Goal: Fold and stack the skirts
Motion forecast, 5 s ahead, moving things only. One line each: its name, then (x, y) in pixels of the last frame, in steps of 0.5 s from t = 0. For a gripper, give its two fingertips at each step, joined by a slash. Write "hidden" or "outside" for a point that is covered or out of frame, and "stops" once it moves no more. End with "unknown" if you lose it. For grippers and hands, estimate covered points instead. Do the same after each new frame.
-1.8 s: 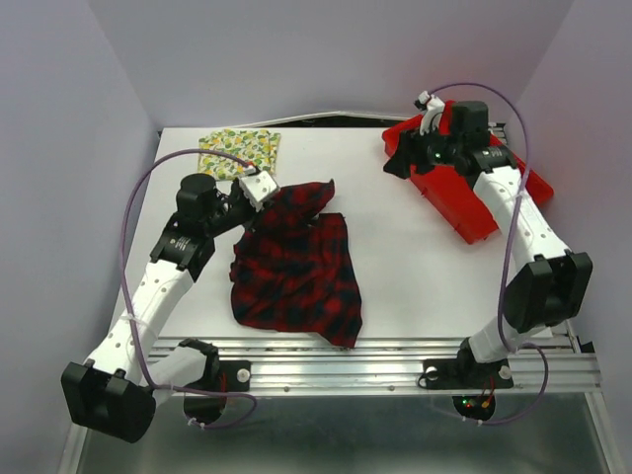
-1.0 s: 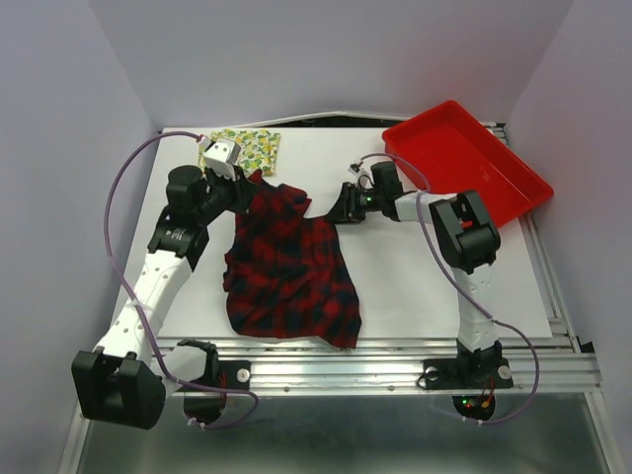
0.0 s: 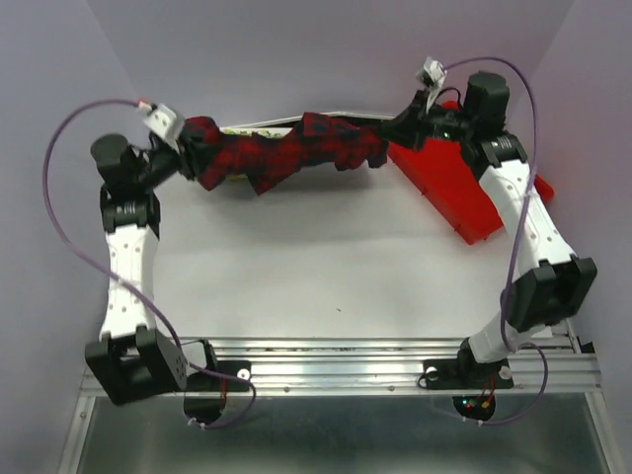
red plaid skirt: (288, 150) (306, 205) (310, 222) (307, 219) (304, 215) (303, 207) (298, 191) (287, 150) (306, 197) (307, 256) (300, 248)
robot's left gripper: (210, 139)/(219, 145) (205, 218)/(228, 248) (231, 261)/(230, 289) (250, 270)/(240, 297) (257, 294)/(256, 297) (227, 241)/(227, 241) (203, 184)/(203, 184) (178, 94)/(178, 94) (184, 171)/(184, 171) (201, 194)/(201, 194) (231, 183)/(231, 183)
robot's right gripper: (377, 130)/(378, 128) (402, 255)/(407, 220) (410, 280)/(403, 252) (386, 280)/(375, 261) (378, 272)/(377, 270) (381, 234)/(381, 233) (381, 150)/(382, 149) (399, 69)/(401, 68) (440, 124)/(442, 122) (414, 163)/(416, 161) (366, 179)/(367, 179)

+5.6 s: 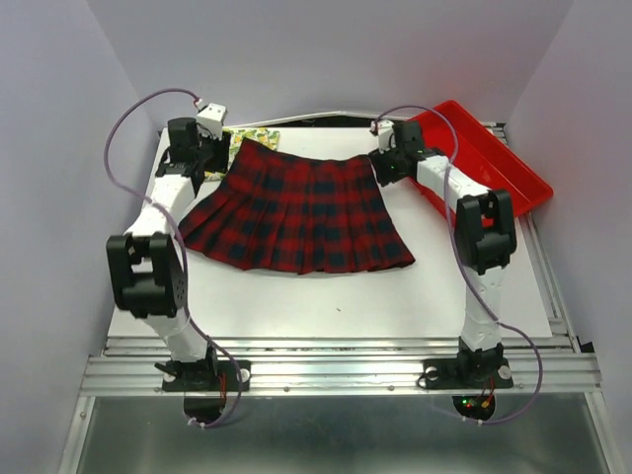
red plaid skirt: (295, 214) (288, 230) (286, 247) (295, 263) (304, 262) (305, 264) (298, 269) (299, 269) (305, 267) (310, 265) (310, 265)
robot's left gripper: (212, 153)/(229, 158) (211, 192)/(228, 197) (214, 196)/(229, 199) (276, 216)/(286, 221) (317, 206)/(324, 213) (308, 178)/(318, 187) (271, 212)/(283, 227) (268, 237)/(279, 245) (300, 217)/(309, 223) (313, 181)/(324, 189) (260, 232)/(274, 254)
robot's right gripper: (377, 181)/(390, 174) (377, 238)/(378, 236) (353, 321)/(354, 319) (350, 235)/(352, 232) (372, 256)/(374, 255) (357, 289)/(360, 288) (366, 261)/(370, 239) (366, 285)/(368, 268) (375, 290)/(377, 273) (378, 293)/(379, 262) (394, 328)/(387, 300)

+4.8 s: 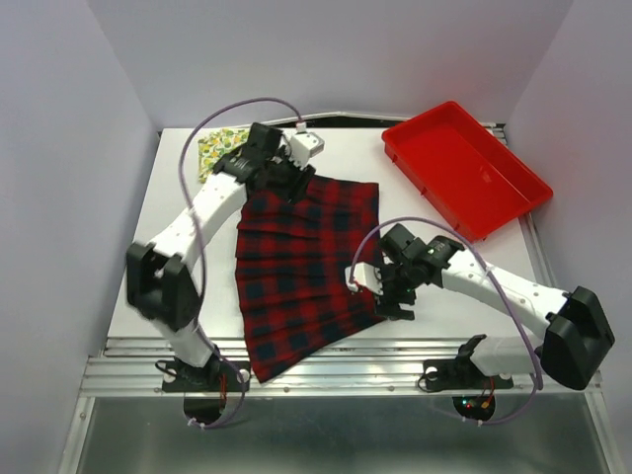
red plaid skirt: (310, 265) (310, 265) (316, 256) (327, 242) (334, 231) (333, 228) (333, 224) (319, 218) (288, 256) (290, 250) (295, 246)
robot's left gripper: (293, 188)/(306, 200) (239, 281)/(248, 304) (254, 264)/(262, 279) (287, 222)/(295, 234) (232, 225)/(242, 253) (241, 281)/(239, 307) (239, 289)/(239, 290) (204, 231)/(204, 231) (183, 224)/(183, 224) (239, 186)/(239, 186) (252, 160)/(252, 160)
robot's right gripper: (391, 320)/(386, 290) (393, 319)/(389, 306) (390, 311)/(389, 306) (392, 316)/(392, 312) (376, 310)/(376, 307) (371, 310)/(372, 307) (365, 308)/(365, 305) (328, 290)/(328, 287) (321, 317)/(321, 314) (346, 293)/(346, 291) (354, 278)/(354, 276)

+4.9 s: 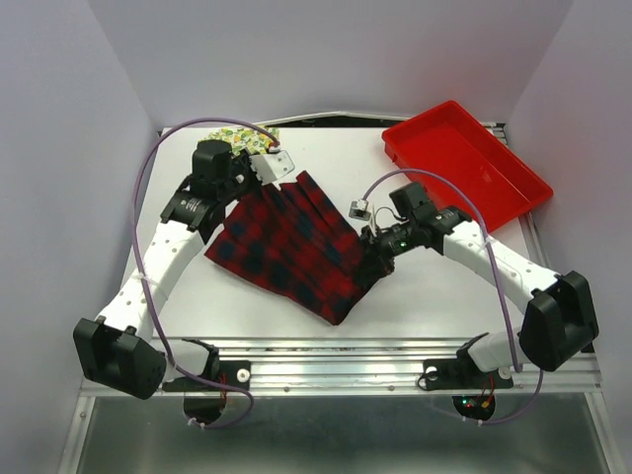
red plaid skirt: (294, 247) (297, 244) (299, 245) (300, 242) (300, 240) (302, 243) (307, 242) (314, 238) stops
robot's left gripper: (249, 166)/(249, 166) (276, 153)/(276, 153) (294, 172)/(299, 182) (258, 141)/(273, 157) (248, 204)/(262, 219) (267, 229)/(272, 236) (282, 220)/(285, 223) (289, 179)/(305, 191) (336, 255)/(353, 264) (352, 269)/(361, 273) (359, 267)/(359, 267)
robot's right gripper: (352, 281)/(352, 279) (365, 265)/(365, 264) (371, 278)/(371, 278) (371, 257)/(372, 256) (370, 247)/(380, 243) (374, 253)/(376, 252) (369, 281)/(369, 281) (363, 264)/(371, 265) (364, 275)/(367, 276) stops

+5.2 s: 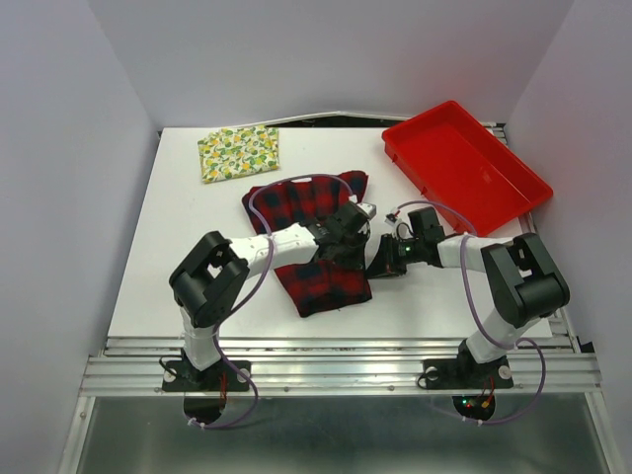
red plaid skirt: (314, 238) (316, 235) (316, 235) (318, 235) (327, 236) (327, 238) (326, 238) stops
robot's left gripper: (361, 266)/(361, 266) (363, 261)/(363, 261) (355, 255)/(363, 257) (316, 230)/(320, 229) (309, 249)/(311, 247) (302, 228)/(306, 227) (298, 207)/(301, 205) (286, 203)/(290, 202) (310, 287)/(313, 286) (294, 276)/(299, 274) (309, 259)/(319, 294)
robot's right gripper: (362, 276)/(364, 276) (370, 269)/(372, 269) (367, 263)/(368, 263) (346, 246)/(347, 247) (343, 281)/(344, 282) (330, 255)/(332, 256) (336, 218)/(338, 218) (336, 209)/(339, 211) (330, 282)/(337, 285) (330, 288)/(336, 291) (320, 256)/(326, 258)

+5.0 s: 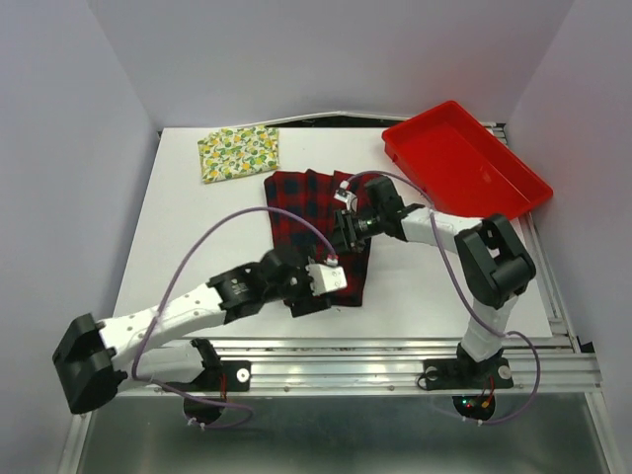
red plaid skirt: (323, 235) (323, 235) (322, 236) (317, 247) (322, 271) (322, 278) (319, 278) (319, 273) (316, 269) (309, 264) (307, 263)
robot's left gripper: (309, 264)/(317, 298) (305, 284)/(305, 314) (308, 291)/(308, 294) (310, 308)/(310, 308) (309, 325)/(309, 325) (307, 268)/(307, 268) (305, 238)/(305, 238) (312, 230)/(312, 230) (319, 215)/(319, 231) (288, 173)/(302, 201) (285, 233)/(293, 242)
robot's right gripper: (319, 257)/(325, 258) (321, 271)/(327, 273) (321, 271)/(327, 273) (313, 240)/(323, 241) (317, 225)/(326, 222) (320, 252)/(322, 251) (321, 257)/(322, 256) (321, 259)/(322, 258) (320, 258)/(321, 258) (321, 250)/(323, 248) (326, 225)/(329, 224)

